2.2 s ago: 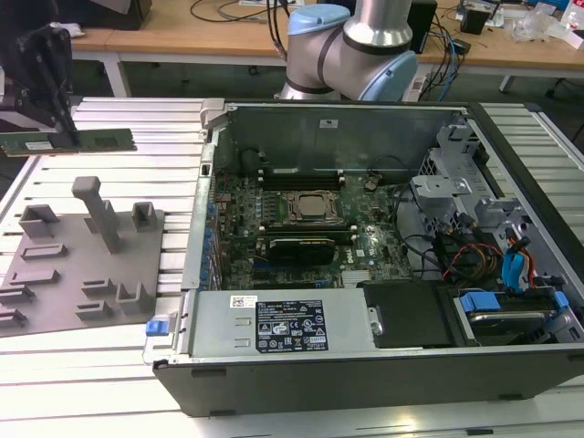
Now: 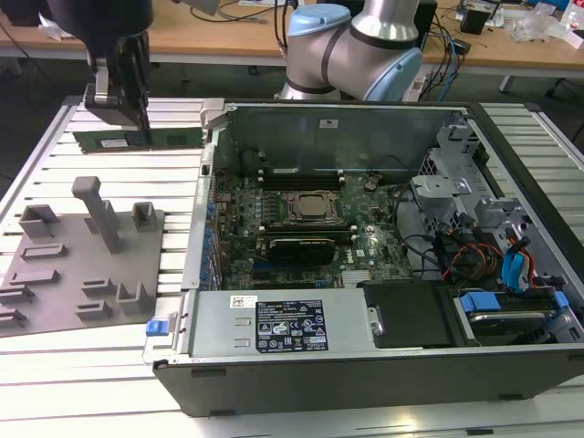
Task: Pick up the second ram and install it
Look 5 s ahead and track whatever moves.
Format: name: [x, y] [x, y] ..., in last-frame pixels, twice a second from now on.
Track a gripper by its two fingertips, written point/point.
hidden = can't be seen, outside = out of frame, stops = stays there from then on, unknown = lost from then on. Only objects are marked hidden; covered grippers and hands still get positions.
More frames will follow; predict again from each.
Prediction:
green RAM stick: [138, 141] [153, 138] [168, 136] [186, 135] [208, 135] [229, 135] [251, 134] [273, 134] [292, 136] [307, 138] [316, 144]
gripper: [130, 146]/[130, 149] [144, 142]/[143, 145] [157, 141]/[156, 143] [177, 141]/[176, 143] [200, 141]/[199, 143] [221, 140]/[220, 143] [236, 140]/[235, 143] [263, 141]/[263, 143] [282, 141]/[282, 143] [298, 142]/[298, 145] [309, 150]/[309, 152]

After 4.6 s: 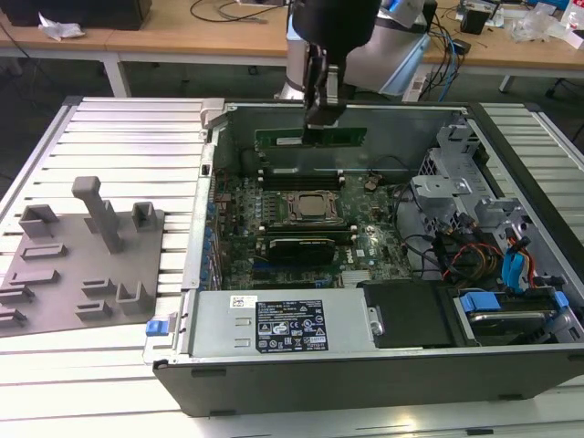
green RAM stick: [310, 139] [318, 145] [324, 150] [328, 154] [331, 158] [333, 161] [334, 165] [335, 169] stops
gripper: [302, 143]/[302, 146] [311, 152]/[311, 154] [315, 156]/[315, 158] [319, 160]/[320, 162] [322, 163]/[323, 165] [324, 166]/[324, 168] [325, 168]/[325, 170] [326, 172]/[326, 174] stops

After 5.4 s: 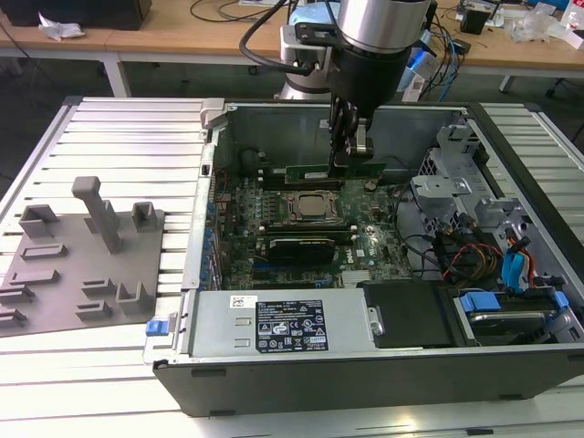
green RAM stick: [335, 173] [335, 171] [335, 171] [334, 173] [333, 176] [332, 178] [332, 181] [332, 183] [332, 186] [331, 188] [330, 191]
gripper: [326, 176]/[326, 179] [326, 174]/[326, 176] [325, 173]/[325, 176] [324, 177]/[325, 179] [324, 180]/[324, 182] [324, 183]/[324, 185] [323, 184]/[323, 187] [323, 186]/[323, 189] [322, 190]/[322, 192] [322, 193]/[322, 195] [321, 195]/[321, 198]

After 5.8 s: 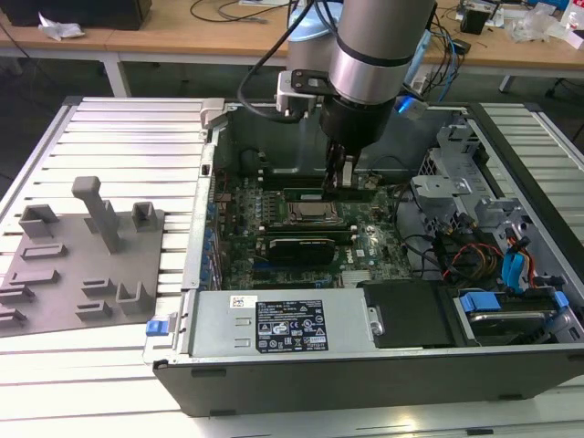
green RAM stick: [329, 195] [329, 197] [328, 198] [328, 200] [328, 202] [324, 205] [319, 209] [314, 213] [310, 220] stops
gripper: [321, 199]/[321, 202] [320, 202]/[320, 204] [320, 203]/[320, 205] [320, 204]/[320, 206] [320, 206]/[320, 208] [315, 208]/[315, 210] [310, 211]/[310, 213] [305, 215]/[305, 218] [301, 222]/[301, 224] stops

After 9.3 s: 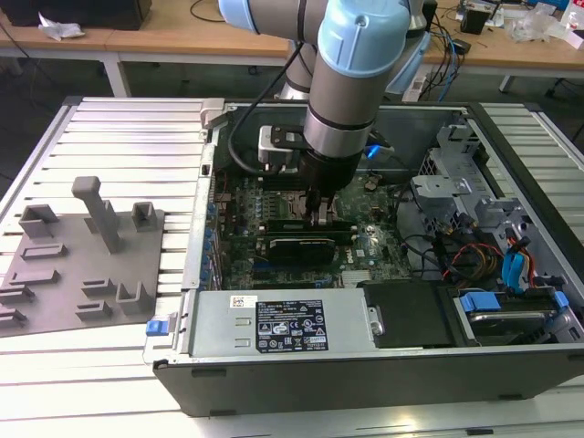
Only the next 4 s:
gripper: [303, 229]/[303, 231] [303, 225]/[303, 231] [305, 215]/[305, 221] [305, 213]/[305, 213] [305, 213]/[305, 213] [323, 216]/[323, 216] [334, 224]/[334, 224] [334, 222]/[334, 222] [308, 222]/[308, 223]

